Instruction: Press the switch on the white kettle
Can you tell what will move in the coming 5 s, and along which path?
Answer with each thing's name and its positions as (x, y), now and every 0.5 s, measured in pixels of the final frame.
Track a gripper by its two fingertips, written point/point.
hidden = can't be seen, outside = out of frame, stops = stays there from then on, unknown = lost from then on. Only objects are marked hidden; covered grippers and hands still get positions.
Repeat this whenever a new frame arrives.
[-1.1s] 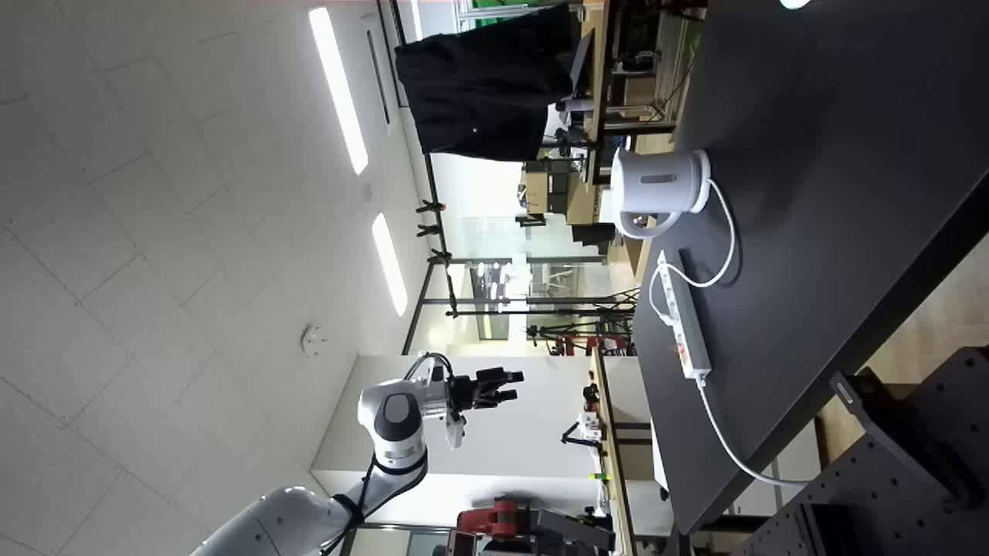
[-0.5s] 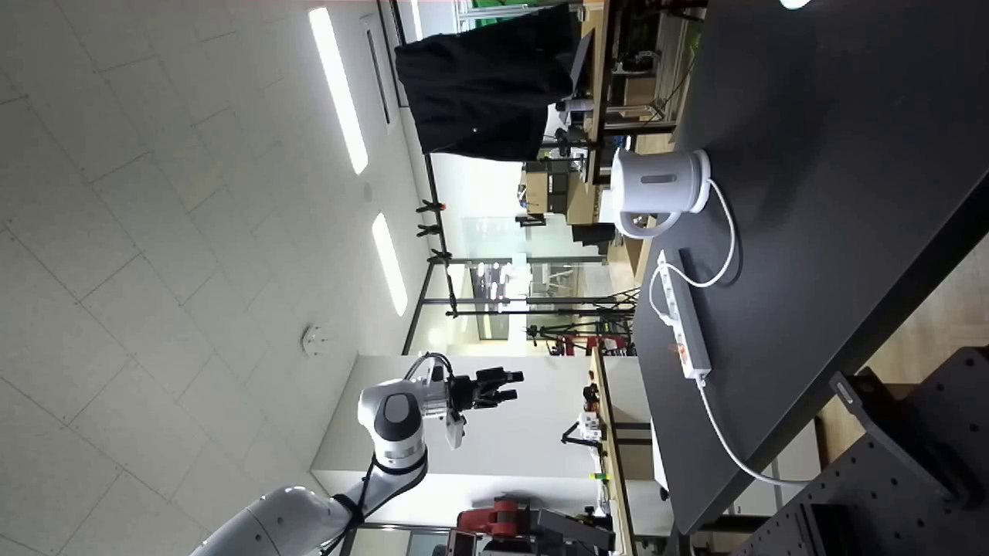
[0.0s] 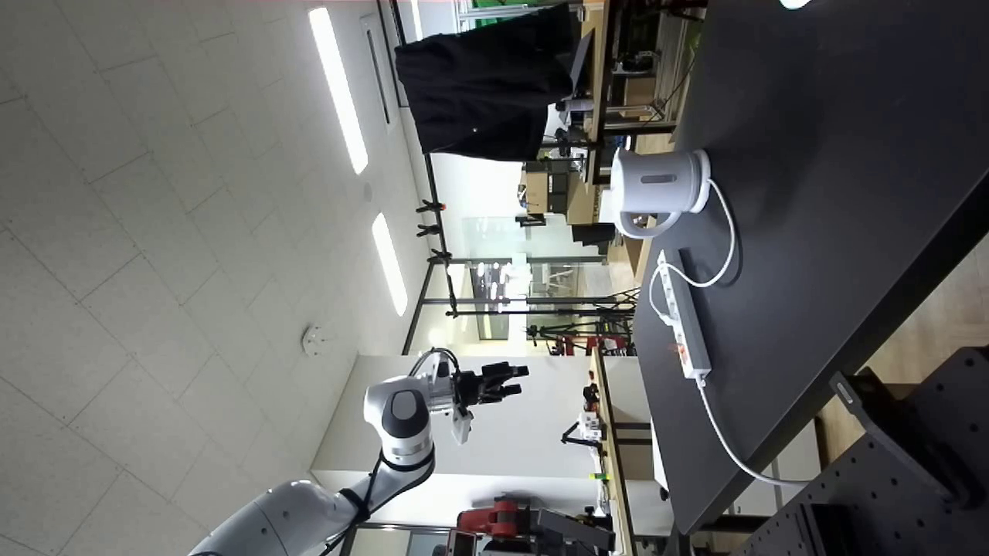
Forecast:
gripper: (526, 371)/(520, 389) (543, 336)/(538, 352) (557, 294)/(557, 301) (563, 294)/(563, 294) (563, 293)/(563, 293) (563, 283)/(563, 283) (572, 245)/(572, 245) (583, 228)/(583, 228) (596, 222)/(596, 222) (605, 221)/(605, 221) (611, 222)/(611, 222)

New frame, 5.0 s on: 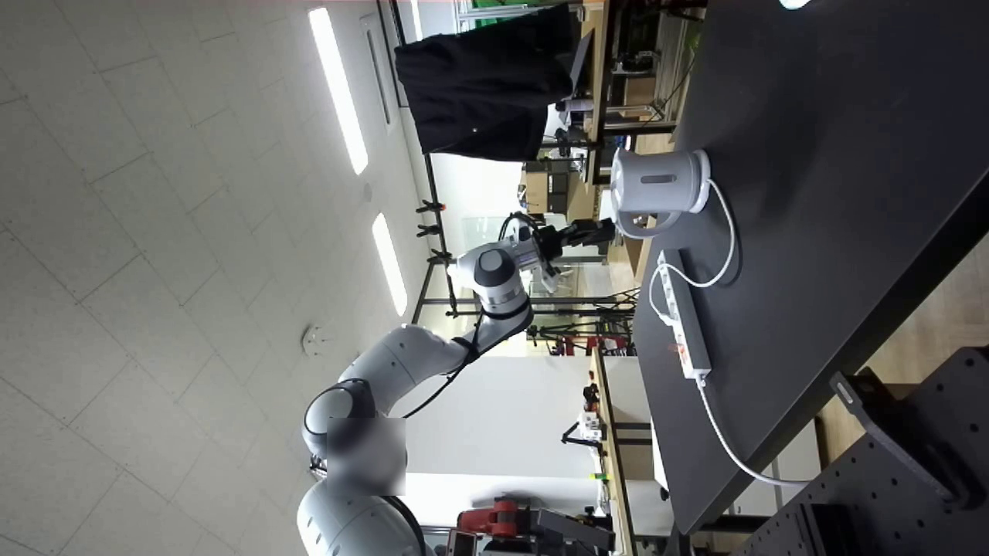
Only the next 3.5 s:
gripper: (611, 222)/(611, 222) (614, 222)/(614, 222) (615, 219)/(615, 219) (615, 218)/(615, 218) (583, 223)/(583, 223) (549, 230)/(548, 235) (539, 241)/(540, 253) (536, 249)/(537, 262)

